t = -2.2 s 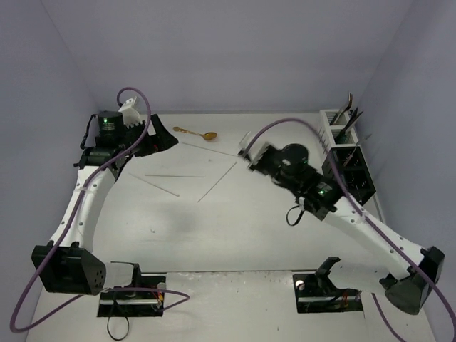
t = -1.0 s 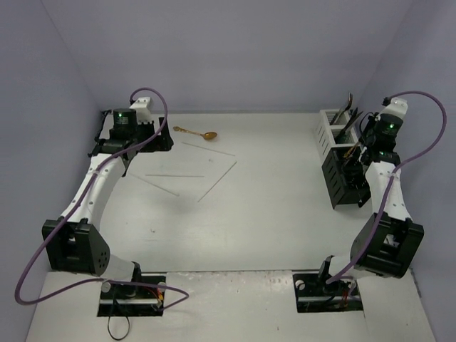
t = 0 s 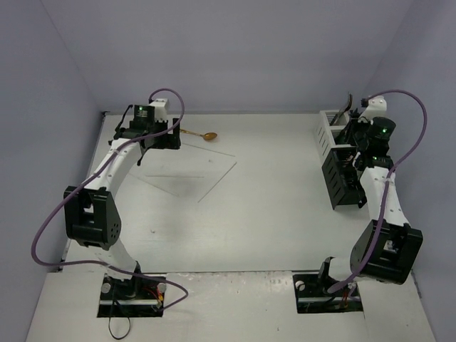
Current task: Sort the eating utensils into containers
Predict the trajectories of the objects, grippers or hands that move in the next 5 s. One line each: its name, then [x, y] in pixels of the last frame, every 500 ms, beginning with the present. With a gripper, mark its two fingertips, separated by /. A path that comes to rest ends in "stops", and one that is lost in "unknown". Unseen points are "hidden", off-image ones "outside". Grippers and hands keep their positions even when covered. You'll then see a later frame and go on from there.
gold spoon with ornate handle: [196, 133] [196, 133] [196, 133] [196, 133] [198, 137] [199, 141] [199, 141] [199, 142] [200, 145] [201, 149] [189, 170]
robot's left gripper: [157, 142]/[180, 143] [184, 123]/[199, 132] [189, 128]/[202, 131] [183, 125]/[199, 128] [183, 137]/[198, 138] [181, 150]/[194, 150] [190, 142]/[201, 144] [190, 143]/[196, 145] [192, 146]/[197, 149] [197, 153]/[198, 154] [195, 135]/[196, 135]
robot's right gripper: [348, 127]/[357, 127] [327, 123]/[335, 121] [327, 128]/[336, 126] [327, 129]/[336, 128] [329, 129]/[338, 128] [328, 130]/[337, 128] [327, 133]/[336, 131] [327, 133]/[336, 131] [327, 133]/[336, 131] [319, 132]/[326, 131] [273, 124]/[286, 122]

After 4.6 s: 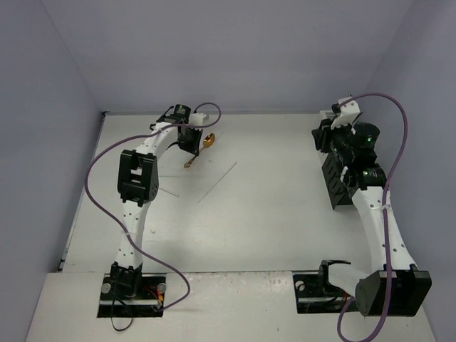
gold spoon with ornate handle: [201, 150] [187, 173] [187, 181] [187, 181] [187, 181] [188, 181] [191, 178] [197, 161] [207, 150] [216, 155] [228, 148]
white chopstick: [154, 185] [154, 185] [152, 194] stops
robot's left gripper: [197, 154]/[198, 155] [194, 135]/[196, 135] [181, 167]/[189, 172] [179, 182]/[184, 189] [181, 178]/[186, 185] [183, 183]/[185, 186] [187, 187]/[188, 189] [194, 150]/[195, 151] [206, 156]/[208, 156] [213, 159]/[215, 160] [196, 148]/[218, 159]
robot's right gripper: [313, 130]/[320, 129] [268, 126]/[280, 125] [262, 132]/[274, 130] [267, 136]/[279, 133] [268, 137]/[280, 134] [268, 138]/[280, 135] [269, 137]/[280, 135] [263, 127]/[277, 125] [226, 134]/[243, 133] [220, 137]/[225, 138] [230, 130]/[232, 129]

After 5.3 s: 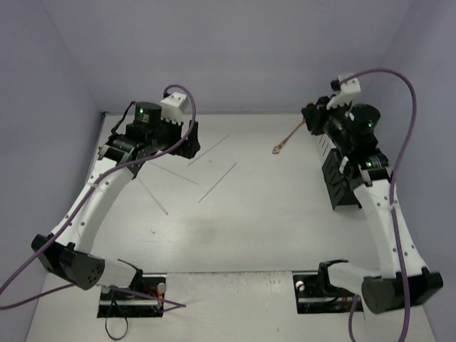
gold spoon with ornate handle: [296, 129] [361, 158] [376, 156] [372, 141] [360, 138] [354, 148] stops
robot's left gripper: [177, 139]/[201, 147] [180, 155]/[203, 162] [181, 157]/[204, 164] [183, 158]/[205, 165] [182, 157]/[204, 164] [179, 163]/[199, 170] [209, 179]/[219, 184] [221, 172]/[225, 174] [223, 176]/[225, 177] [220, 158]/[222, 158] [227, 184]/[228, 184]
robot's right gripper: [302, 109]/[305, 108] [387, 140]/[391, 140] [382, 134]/[386, 134] [384, 118]/[387, 118] [365, 117]/[368, 117] [350, 133]/[367, 131] [333, 120]/[365, 110] [331, 126]/[362, 114] [318, 128]/[344, 111] [252, 177]/[254, 153] [229, 203]/[220, 185]

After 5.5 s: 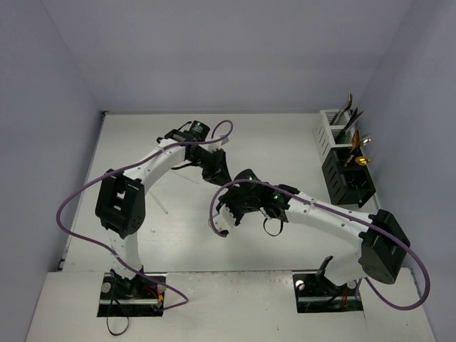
white chopstick: hidden hidden hidden [365, 160] [366, 160] [366, 160] [365, 165] [364, 170] stops
white chopstick: [209, 149] [209, 149] [209, 149] [209, 149] [209, 149] [209, 149] [209, 149] [209, 149] [209, 150] [211, 154] [226, 131]
robot's left gripper: [232, 188]/[234, 187] [209, 175]/[228, 168] [188, 157]/[209, 155] [187, 159]/[208, 157] [187, 160]/[209, 158] [186, 162]/[207, 160] [179, 160]/[200, 165] [186, 160]/[199, 169] [196, 159]/[200, 162] [201, 169]/[202, 170] [218, 149]/[219, 149]
robot's right gripper: [221, 203]/[218, 200] [223, 191]/[222, 188] [332, 128]/[335, 127] [380, 144]/[383, 146] [388, 144]/[390, 145] [377, 144]/[379, 145] [366, 150]/[379, 157] [362, 127]/[374, 131] [349, 126]/[356, 127] [312, 122]/[319, 121] [265, 121]/[278, 121]

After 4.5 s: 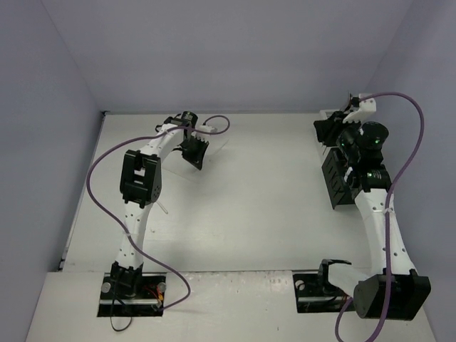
white chopstick: [210, 155] [224, 131] [242, 131] [249, 133] [336, 132] [370, 146] [370, 157] [365, 165] stops
robot's left gripper: [200, 169]/[201, 170] [217, 149]/[218, 149] [236, 152]/[237, 152] [235, 155]/[242, 158] [215, 156]/[230, 161] [203, 151]/[222, 154] [192, 157]/[214, 160] [182, 155]/[204, 157] [163, 156]/[187, 157] [139, 175]/[158, 173] [140, 194]/[158, 187]
robot's right gripper: [315, 122]/[322, 122] [267, 121]/[280, 120] [232, 121]/[246, 122] [236, 123]/[237, 123] [327, 108]/[329, 108] [384, 125]/[386, 125] [374, 138]/[376, 138] [367, 149]/[369, 150] [361, 142]/[375, 147] [352, 120]/[368, 121] [347, 121]/[364, 121]

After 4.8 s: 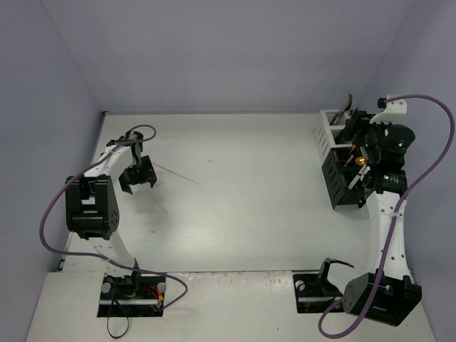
white chopstick: [152, 194] [152, 194] [150, 193] [160, 181] [198, 158] [231, 150] [265, 141] [348, 137] [372, 155] [366, 165] [365, 169]
robot's left gripper: [133, 193]/[151, 187] [145, 195]/[160, 189] [150, 194]/[152, 194] [144, 171]/[146, 170] [207, 171]/[208, 171] [222, 170]/[223, 170] [198, 162]/[218, 164] [179, 163]/[203, 165] [173, 162]/[197, 165] [161, 169]/[186, 169] [160, 176]/[184, 173]
robot's right gripper: [348, 120]/[365, 120] [344, 123]/[360, 123] [332, 123]/[347, 122] [290, 124]/[311, 117] [231, 146]/[245, 142] [216, 153]/[218, 152] [253, 130]/[254, 130] [371, 114]/[374, 115] [374, 138]/[377, 138] [356, 144]/[379, 149] [355, 141]/[382, 146]

